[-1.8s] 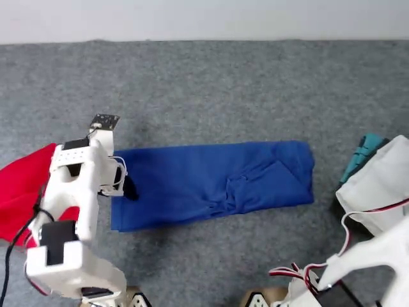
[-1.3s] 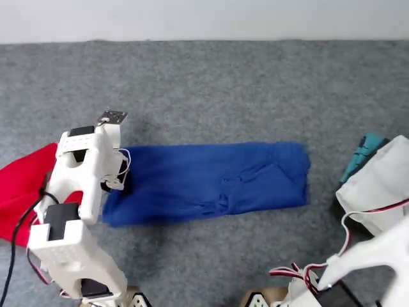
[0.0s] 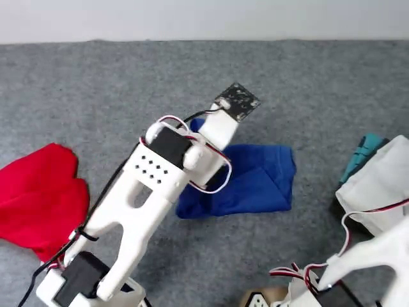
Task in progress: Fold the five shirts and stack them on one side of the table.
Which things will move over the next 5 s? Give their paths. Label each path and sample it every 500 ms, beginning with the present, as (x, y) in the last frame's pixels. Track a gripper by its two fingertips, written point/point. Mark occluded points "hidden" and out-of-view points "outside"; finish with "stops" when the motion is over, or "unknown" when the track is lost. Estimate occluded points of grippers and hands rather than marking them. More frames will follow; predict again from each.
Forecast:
blue shirt: (233, 177) (241, 176) (243, 178) (243, 179) (243, 181) stops
left gripper: (208, 184)/(203, 180) (239, 173)/(234, 169) (268, 175)/(261, 170) (248, 164)/(236, 166) (266, 202)/(252, 204) (263, 206)/(249, 208) (264, 212)/(249, 216) (245, 183)/(229, 186) (157, 169)/(142, 168) (97, 185)/(83, 184) (84, 200)/(71, 200)
right gripper: outside outside outside outside outside outside outside outside (297, 176)/(313, 171) (275, 171)/(295, 166) (264, 169)/(283, 165)

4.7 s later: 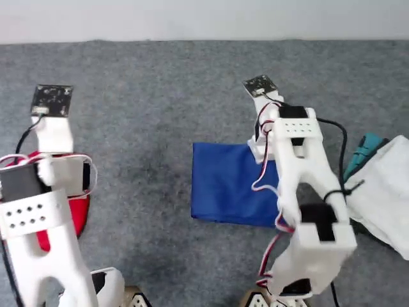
blue shirt: (242, 184) (243, 183) (244, 183) (247, 180) (252, 175) (256, 170) (257, 169) (257, 169) (257, 169) (260, 168) (270, 166)
right gripper: (261, 168)/(282, 163) (265, 169)/(283, 166) (269, 171)/(284, 168) (272, 168)/(285, 166) (275, 162)/(285, 159) (277, 156)/(285, 152) (268, 145)/(282, 143) (259, 148)/(276, 151) (250, 162)/(269, 170) (252, 169)/(266, 175) (265, 168)/(272, 171)

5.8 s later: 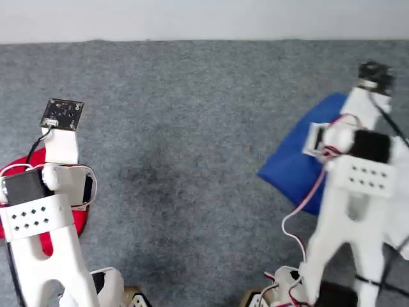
blue shirt: (328, 163) (373, 172) (382, 185) stops
red shirt: (43, 203) (43, 203) (43, 203) (43, 203) (43, 203) (43, 203) (43, 203) (43, 198) (61, 180) (122, 189) (150, 194)
left gripper: (85, 205)/(72, 206) (85, 205)/(72, 206) (85, 205)/(72, 206) (85, 205)/(72, 206) (78, 213)/(61, 213) (67, 227)/(43, 225) (83, 234)/(56, 234) (83, 206)/(72, 205) (118, 163)/(112, 161) (192, 188)/(186, 184) (190, 150)/(163, 166)
right gripper: (313, 158)/(320, 161) (371, 172)/(378, 175) (400, 184)/(404, 189) (386, 188)/(397, 195) (370, 195)/(385, 200) (358, 203)/(374, 207) (356, 207)/(371, 210) stops

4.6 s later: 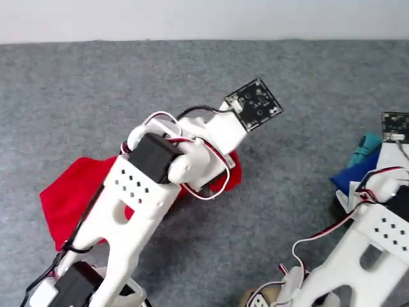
red shirt: (134, 191) (153, 194) (153, 194) (154, 194) (156, 190) (161, 190) (167, 199) stops
left gripper: (207, 193)/(201, 189) (185, 139)/(153, 160) (125, 160)/(96, 158) (126, 174)/(107, 170) (117, 172)/(111, 170) (114, 187)/(108, 188) (114, 216)/(101, 220) (97, 209)/(80, 216) (70, 215)/(62, 217) (60, 218)/(53, 220) (54, 220)/(47, 223)
right gripper: (355, 208)/(371, 210) (355, 208)/(371, 210) (351, 211)/(367, 214) (350, 213)/(365, 216) (350, 213)/(365, 216) (346, 212)/(362, 215) (325, 203)/(341, 203) (275, 183)/(292, 178) (230, 173)/(246, 167) (208, 181)/(219, 177) (207, 186)/(216, 183)

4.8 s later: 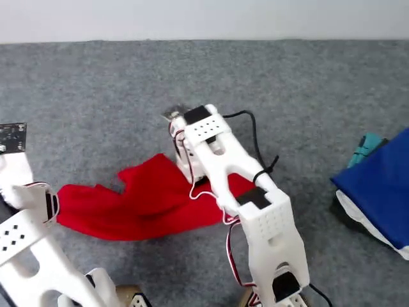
red shirt: (168, 200) (172, 200) (174, 200) (174, 207) (175, 218) (176, 218) (177, 218) (177, 218) (177, 218) (178, 218) (188, 213)
left gripper: (54, 220)/(47, 223) (54, 220)/(47, 223) (54, 220)/(47, 223) (54, 220)/(47, 223) (54, 220)/(47, 223) (54, 220)/(47, 223) (54, 220)/(47, 223) (55, 220)/(48, 223) (56, 221)/(49, 224) (56, 221)/(50, 224) (65, 216)/(58, 218)
right gripper: (194, 186)/(203, 182) (227, 187)/(236, 183) (226, 188)/(239, 183) (203, 204)/(217, 197) (212, 223)/(221, 218) (205, 220)/(215, 212) (197, 217)/(209, 207) (194, 213)/(206, 204) (192, 207)/(203, 201) (199, 197)/(207, 193) (232, 169)/(238, 165)

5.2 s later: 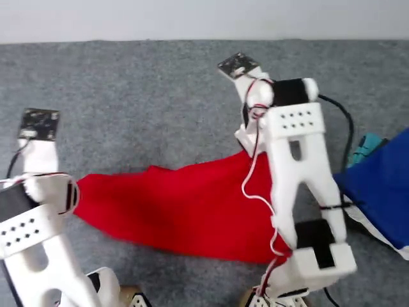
red shirt: (194, 210) (183, 220) (183, 221) (188, 225) (201, 232) (201, 234) (201, 234) (201, 234) (202, 235) (212, 221) (202, 182)
left gripper: (70, 213)/(63, 214) (111, 194)/(96, 197) (153, 194)/(137, 188) (142, 213)/(133, 209) (148, 199)/(132, 199) (179, 191)/(156, 187) (188, 201)/(168, 193) (190, 221)/(174, 207) (189, 215)/(183, 211) (173, 166)/(166, 164) (135, 97)/(129, 95)
right gripper: (250, 154)/(256, 150) (264, 209)/(270, 205) (268, 227)/(273, 223) (287, 236)/(293, 231) (309, 240)/(314, 236) (316, 242)/(321, 238) (316, 242)/(321, 238) (316, 242)/(321, 238) (316, 242)/(321, 238) (326, 229)/(331, 225) (317, 178)/(322, 174)

